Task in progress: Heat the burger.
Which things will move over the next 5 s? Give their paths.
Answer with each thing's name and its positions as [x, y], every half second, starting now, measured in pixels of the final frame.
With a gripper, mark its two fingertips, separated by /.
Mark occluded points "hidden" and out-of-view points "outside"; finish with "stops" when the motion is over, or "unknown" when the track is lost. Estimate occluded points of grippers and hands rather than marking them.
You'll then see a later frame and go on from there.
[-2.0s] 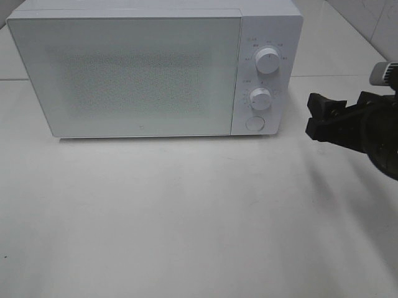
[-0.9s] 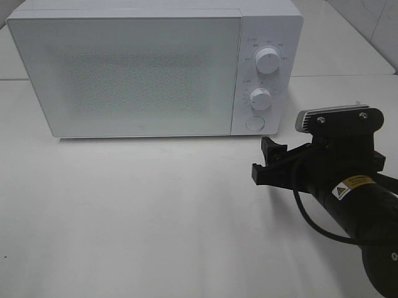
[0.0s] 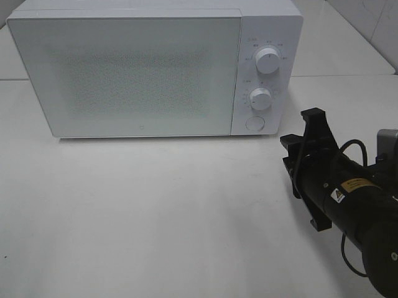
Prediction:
white microwave door: [128, 76] [128, 76] [128, 76] [128, 76] [128, 76] [128, 76] [128, 76] [128, 76] [128, 76] [125, 84] [110, 115]
right gripper: [282, 142]/[282, 137] [280, 155]/[280, 150] [264, 150]/[264, 146] [261, 137]/[261, 132] [255, 131]/[255, 126] [251, 125]/[251, 121] [253, 121]/[253, 117] [254, 123]/[254, 119] [249, 124]/[249, 120] stops

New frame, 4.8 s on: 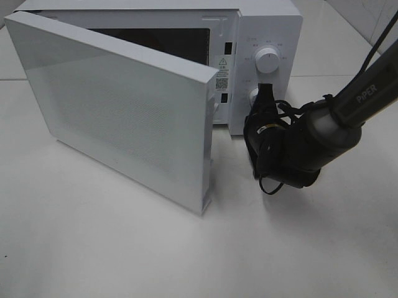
white microwave door: [116, 110] [102, 122] [87, 134] [73, 145] stops
right gripper: [249, 122]/[249, 118] [252, 129]/[251, 125] [254, 136]/[254, 132] [257, 143]/[256, 139] [256, 170]/[257, 165] [267, 175]/[273, 175] [264, 164]/[273, 162] [243, 149]/[254, 143] [213, 138]/[226, 134] [185, 128]/[199, 123] [166, 123]/[184, 114]

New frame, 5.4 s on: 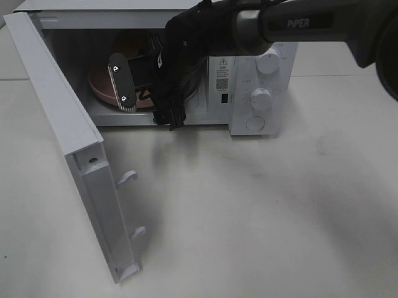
pink plate: [137, 81] [138, 82] [139, 82] [142, 82] [144, 83] [146, 86] [146, 92] [146, 97] [167, 110] [189, 123] [215, 136]
burger: [139, 57] [139, 57] [140, 57] [142, 58] [145, 58] [145, 60] [143, 64] [141, 68] [164, 78] [187, 88] [213, 97]
right gripper: [155, 121]/[175, 109] [152, 112]/[171, 99] [150, 105]/[167, 92] [151, 107]/[167, 92] [152, 109]/[168, 93] [158, 112]/[170, 95] [169, 117]/[174, 100] [180, 122]/[178, 106] [206, 140]/[204, 125] [231, 159]/[229, 145] [259, 180]/[256, 167]

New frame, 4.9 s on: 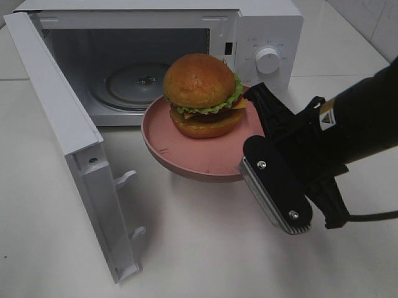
pink plate: [205, 133] [244, 146] [300, 147] [366, 134] [396, 129] [397, 160] [397, 193] [397, 199] [397, 203] [397, 207] [397, 208]
burger: [204, 96] [240, 102] [294, 100] [370, 92] [397, 92] hidden hidden hidden hidden hidden hidden
right gripper: [250, 173]/[248, 159] [284, 202]/[279, 190] [334, 211]/[329, 197] [394, 195]/[394, 182] [397, 180]/[397, 168] [397, 195]/[397, 183] [397, 219]/[397, 208] [388, 224]/[392, 211] [378, 227]/[386, 213] [368, 230]/[380, 214] [360, 213]/[376, 203]

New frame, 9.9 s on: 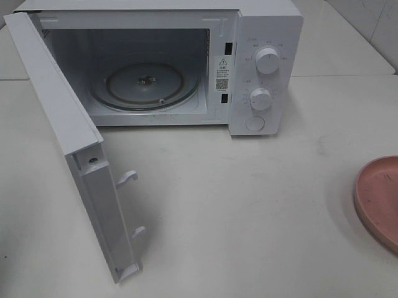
white microwave door: [73, 145] [73, 145] [73, 145] [73, 145] [96, 127] [116, 106] [125, 87] [128, 78] stops
left gripper: outside outside outside [10, 111]/[13, 117] [64, 107]/[67, 113] [108, 91]/[111, 97] [140, 71]/[144, 75] [158, 64]/[163, 67] [167, 65]/[172, 68] [168, 65]/[173, 69] [170, 75]/[175, 78]

